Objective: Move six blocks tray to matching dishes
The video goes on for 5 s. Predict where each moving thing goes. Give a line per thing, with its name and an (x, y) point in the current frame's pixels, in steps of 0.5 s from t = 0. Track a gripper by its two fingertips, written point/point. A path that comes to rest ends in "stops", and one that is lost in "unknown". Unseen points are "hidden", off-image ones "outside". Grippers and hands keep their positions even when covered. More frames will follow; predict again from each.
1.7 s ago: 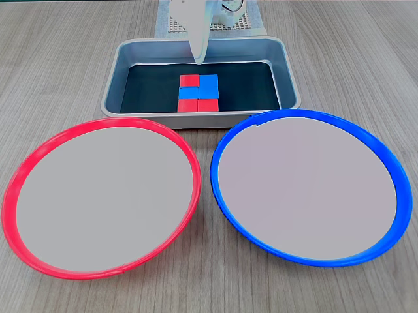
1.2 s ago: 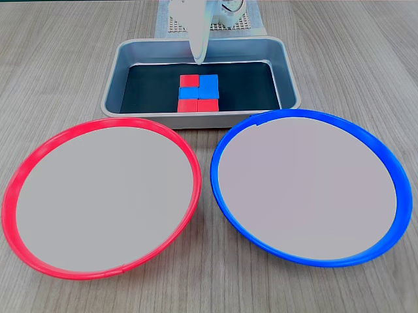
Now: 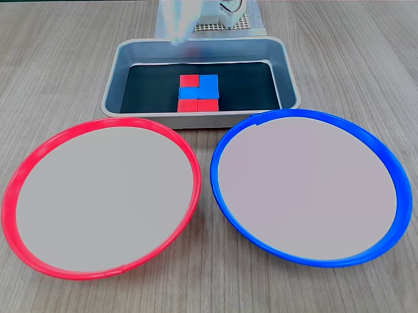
red block: (189, 86) (189, 86) (189, 86) (189, 86) (189, 86) (193, 84) (193, 84) (185, 80) (173, 77) (168, 77) (169, 73)
blue block: (208, 86) (208, 86) (208, 86) (208, 86) (208, 86) (214, 84) (215, 84) (217, 83) stops
blue block: (189, 99) (189, 99) (189, 99) (189, 99) (189, 99) (202, 99) (211, 99) stops
blue block: (208, 98) (210, 98) (211, 98) (212, 98) (212, 98) (223, 98) (231, 98) stops
red block: (188, 111) (206, 110) (224, 109) (236, 108) (240, 108) (243, 108) (248, 108) stops
red block: (208, 111) (227, 109) (245, 108) (257, 106) (261, 106) (264, 106) (270, 106) stops
white robot gripper: (174, 43)/(180, 42) (185, 72)/(193, 72) (195, 101)/(207, 101) (194, 70)/(206, 69) (150, 76)/(160, 74) (171, 97)/(179, 95) (154, 61)/(174, 63) (163, 60)/(181, 66) (177, 68)/(187, 76) (169, 68)/(181, 75) (163, 70)/(180, 77)

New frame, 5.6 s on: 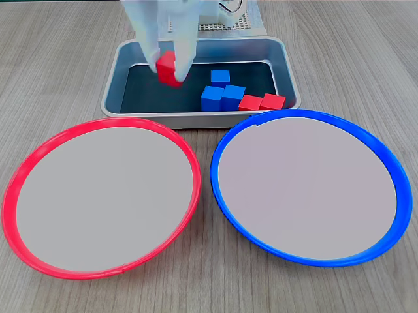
red block: (170, 69) (112, 166) (84, 221) (91, 218) stops
blue block: (220, 82) (220, 82) (220, 82) (220, 82) (216, 82) (240, 99) (272, 121) (313, 180) (323, 212) (317, 211) (317, 211)
white robot gripper: (156, 72)/(180, 81) (126, 120)/(145, 128) (159, 86)/(182, 88) (193, 71)/(225, 71) (201, 77)/(233, 77) (227, 94)/(259, 98) (257, 113)/(292, 123) (263, 110)/(286, 115) (229, 75)/(240, 83) (207, 76)/(213, 91) (206, 91)/(210, 107)

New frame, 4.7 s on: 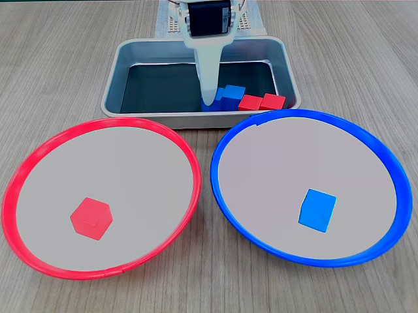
blue block: (212, 99) (217, 96) (222, 93) (220, 91) (215, 90) (206, 67) (310, 175) stops
blue block: (233, 98) (234, 97) (236, 97) (238, 96) (242, 94) (242, 94) (242, 94) (242, 94) (242, 94) (229, 91) (291, 84)
white robot gripper: (205, 89)/(208, 105) (207, 91)/(211, 109) (209, 93)/(214, 113) (216, 90)/(217, 106) (220, 85)/(222, 100) (216, 63)/(219, 77) (306, 127)/(342, 145) (219, 61)/(236, 69) (229, 80)/(263, 91) (217, 87)/(239, 95) (280, 78)/(306, 88)

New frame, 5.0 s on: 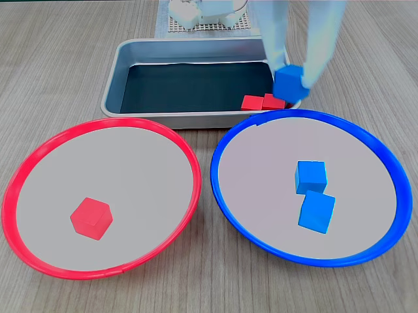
red block: (91, 218) (91, 218) (91, 218) (91, 218) (91, 218) (91, 218) (91, 218) (91, 219) (86, 219) (82, 220) (80, 220)
blue block: (291, 84) (267, 186) (279, 188) stops
red block: (251, 108) (251, 108) (251, 108) (249, 108) (238, 106) (232, 104) (230, 103) (219, 109) (175, 143) (130, 177) (104, 197)
white robot gripper: (280, 78)/(306, 88) (277, 117)/(307, 132) (237, 73)/(250, 79) (240, 96)/(263, 106) (226, 92)/(246, 100) (220, 93)/(240, 101) (218, 98)/(240, 106) (213, 102)/(235, 110) (197, 103)/(214, 110) (180, 105)/(192, 110) (220, 69)/(226, 73)

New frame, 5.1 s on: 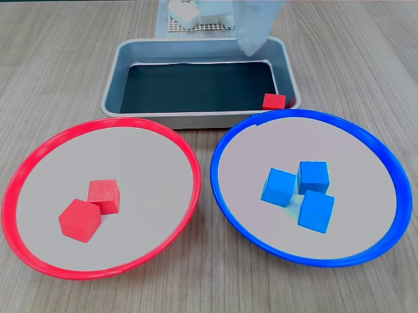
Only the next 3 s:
red block: (104, 197) (104, 197) (104, 197) (104, 197) (104, 197) (95, 193) (89, 190)
red block: (273, 106) (273, 106) (273, 106) (267, 98) (153, 122) (129, 183) (118, 203)
white robot gripper: (244, 51)/(250, 55) (250, 76)/(251, 89) (264, 95)/(266, 113) (264, 89)/(268, 106) (152, 112)/(151, 128) (152, 89)/(151, 101) (186, 57)/(186, 62)

